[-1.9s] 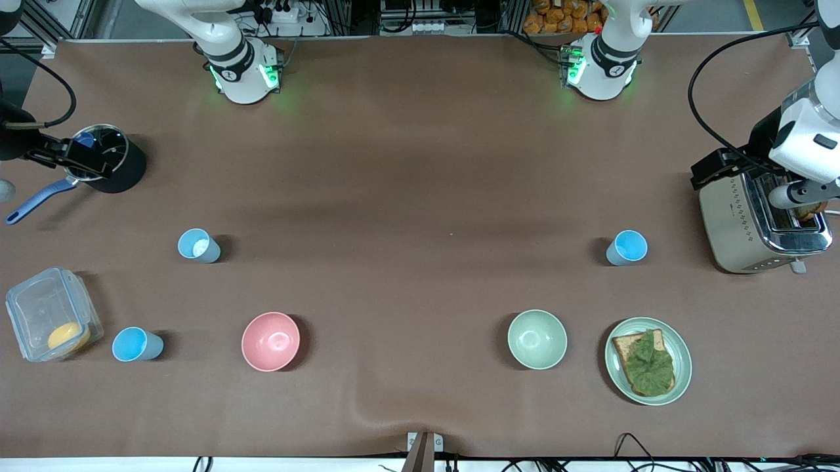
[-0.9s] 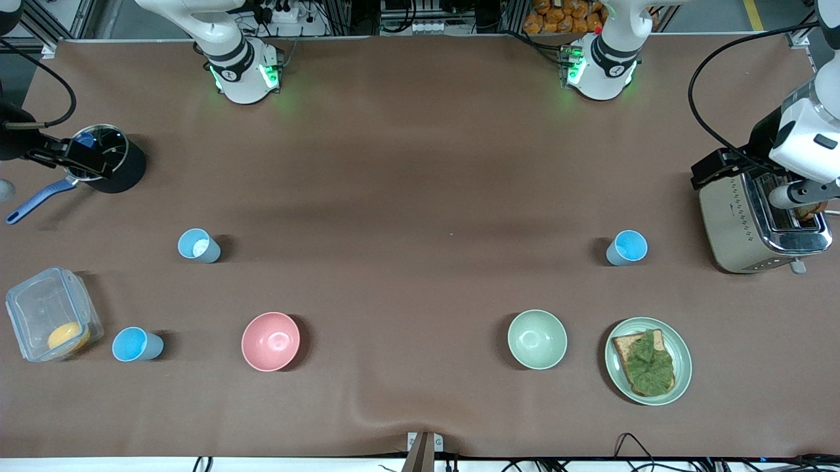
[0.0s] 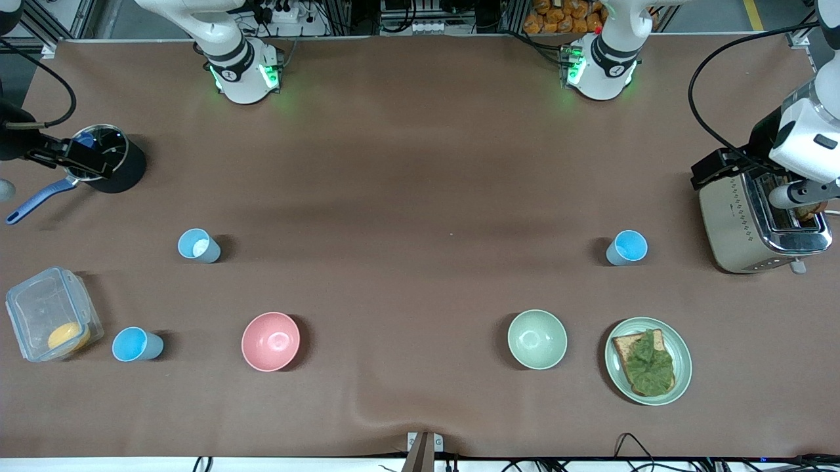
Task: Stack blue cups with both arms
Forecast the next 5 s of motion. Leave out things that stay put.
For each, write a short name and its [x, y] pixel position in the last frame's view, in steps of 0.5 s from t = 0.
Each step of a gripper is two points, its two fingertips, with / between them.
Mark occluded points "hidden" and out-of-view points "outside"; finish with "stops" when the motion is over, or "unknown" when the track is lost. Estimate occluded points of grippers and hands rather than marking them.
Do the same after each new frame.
pale blue cup: [198, 245] [198, 245] [198, 245] [198, 245] [198, 245] [198, 245] [208, 246] [260, 242] [331, 236] hidden [411, 231]
robot's right gripper: [59, 164]/[109, 174] [93, 186]/[142, 192] [145, 231]/[187, 236] [175, 245]/[212, 248] [187, 241]/[222, 243] [193, 243]/[214, 244] [208, 243]/[209, 243] [258, 242]/[259, 242] [376, 224]/[377, 224] [416, 228]/[418, 229] [388, 222]/[417, 230]

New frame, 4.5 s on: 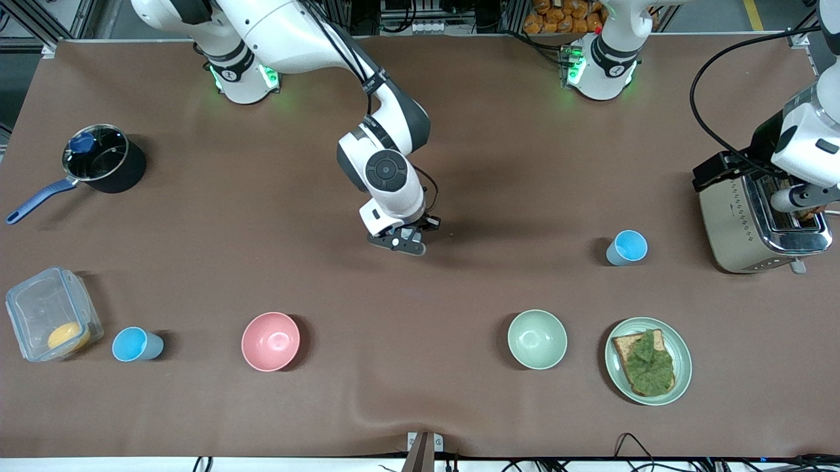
bright blue cup: [627, 248] [627, 248] [627, 248] [627, 248] hidden hidden [627, 248] [627, 248] [627, 250] [577, 250] [476, 231]
robot's left gripper: [697, 187]/[748, 176] [693, 191]/[745, 181] [663, 196]/[715, 189] [646, 217]/[694, 212] [599, 251]/[640, 248] [595, 256]/[631, 251] [606, 256]/[641, 251] [599, 258]/[631, 253] [610, 254]/[618, 253] [577, 256]/[579, 256] [460, 220]/[461, 220]
robot's right gripper: [416, 228]/[418, 229] [388, 221]/[418, 229] [336, 227]/[375, 236] [301, 233]/[341, 243] [219, 241]/[262, 250] [152, 233]/[196, 239] [110, 205]/[157, 212] [60, 186]/[110, 192] stops

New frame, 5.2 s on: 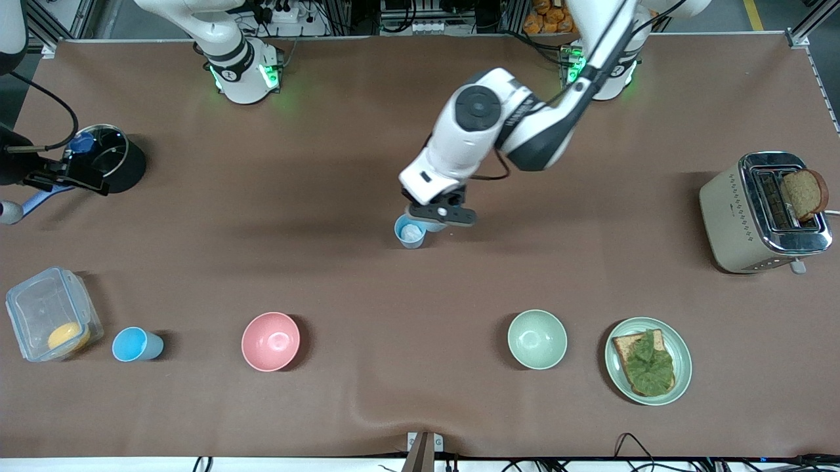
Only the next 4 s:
bright blue cup: [430, 216] [413, 221] stops
robot's left gripper: [423, 207]/[425, 207] [403, 209]/[404, 209] [399, 211]/[400, 211] [389, 214]/[414, 216] [473, 251]/[516, 248] [593, 208]/[643, 207] [713, 150]/[769, 146] [751, 122]/[809, 117] [751, 120]/[808, 115]

